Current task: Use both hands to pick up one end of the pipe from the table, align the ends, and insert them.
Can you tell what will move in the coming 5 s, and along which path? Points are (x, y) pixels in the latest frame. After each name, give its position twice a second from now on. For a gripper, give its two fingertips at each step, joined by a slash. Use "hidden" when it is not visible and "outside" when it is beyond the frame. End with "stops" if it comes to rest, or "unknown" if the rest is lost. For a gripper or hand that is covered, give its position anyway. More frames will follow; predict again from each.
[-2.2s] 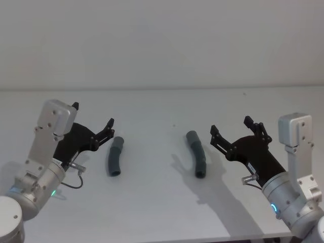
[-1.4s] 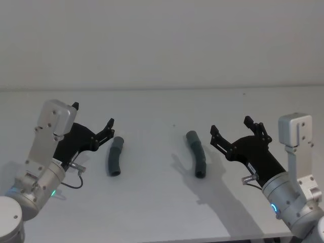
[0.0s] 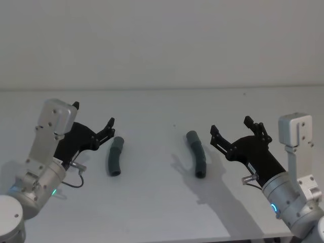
robot's left gripper: (79, 103)/(112, 120) (91, 99)/(123, 112) (101, 103)/(134, 114) (107, 115)/(138, 129) (107, 126)/(139, 138) (105, 129)/(137, 139) (102, 136)/(134, 144) (100, 138)/(132, 144) (100, 141)/(132, 147) (102, 145)/(133, 150) (110, 147)/(129, 151)

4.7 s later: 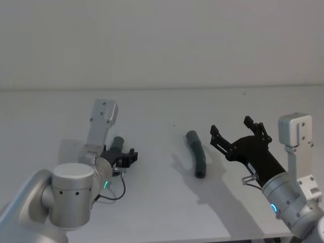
gray pipe with white connector: (115, 154) (118, 153) (121, 150) (126, 142) (132, 132) (138, 133) (137, 145) (124, 165) (104, 176) (99, 177) (102, 178)
robot's left gripper: (105, 146)/(132, 151) (114, 148)/(127, 150) (117, 147)/(127, 149) (123, 132)/(133, 135) (133, 124)/(142, 129) (140, 127)/(148, 133) (141, 140)/(147, 147) (131, 160)/(134, 169) (113, 172)/(115, 181) (107, 173)/(108, 183) (110, 175)/(111, 184)

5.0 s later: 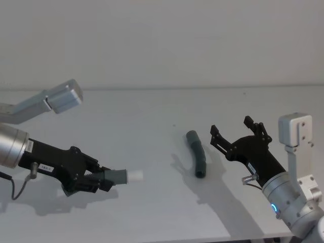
gray pipe with open socket: (198, 153) (198, 153) (198, 153) (198, 153) (198, 153) (198, 153) (198, 153) (200, 153) (198, 153) (199, 149) (207, 148)
robot's right gripper: (213, 127)/(246, 117) (207, 126)/(240, 117) (194, 137)/(225, 126) (188, 148)/(216, 135) (191, 147)/(220, 136) (194, 149)/(224, 140) (192, 150)/(218, 142) (196, 153)/(208, 149) (197, 153)/(202, 151) (196, 138)/(197, 138) (208, 117)/(209, 117)

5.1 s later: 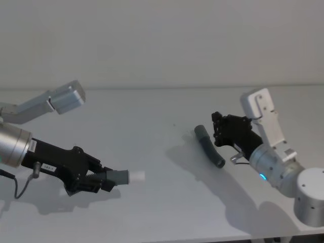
gray pipe with open socket: (208, 147) (208, 147) (208, 147) (208, 147) (208, 147) (207, 147) (206, 146) (205, 145) (207, 143) (210, 142) (210, 133)
robot's right gripper: (213, 115)/(214, 114) (217, 115)/(228, 108) (207, 126)/(231, 112) (202, 134)/(229, 120) (197, 143)/(224, 129) (194, 148)/(220, 134) (194, 149)/(219, 135) (194, 148)/(216, 137) (203, 145)/(213, 140) (207, 145)/(214, 142) (207, 138)/(214, 134)

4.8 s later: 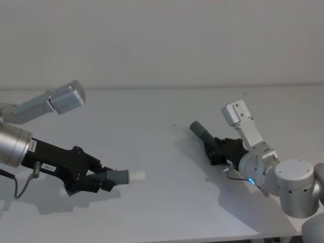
gray pipe with open socket: (211, 141) (210, 121) (211, 98) (212, 97) (213, 101) (214, 120) (216, 139) (213, 151) (208, 159) (204, 168) (200, 165)
robot's right gripper: (207, 144)/(214, 140) (207, 124)/(214, 121) (208, 102)/(215, 97) (208, 94)/(215, 87) (210, 102)/(215, 92) (216, 126)/(220, 114) (218, 147)/(220, 136) (212, 155)/(213, 143) (207, 169)/(209, 158) (203, 172)/(204, 160) (200, 169)/(201, 158)

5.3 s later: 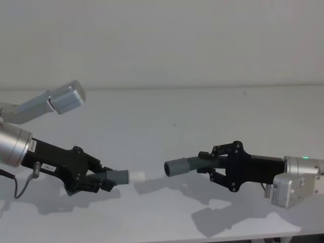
gray pipe with white connector: (104, 179) (104, 179) (105, 179) (109, 176) (114, 174) (117, 173) (121, 172) stops
robot's left gripper: (112, 175)/(113, 184) (112, 175)/(113, 184) (112, 175)/(113, 184) (116, 173)/(117, 182) (120, 170)/(121, 180) (124, 169)/(125, 178) (129, 169)/(130, 178) stops
robot's right gripper: (198, 167)/(199, 157) (195, 165)/(196, 155) (193, 165)/(194, 154) stops

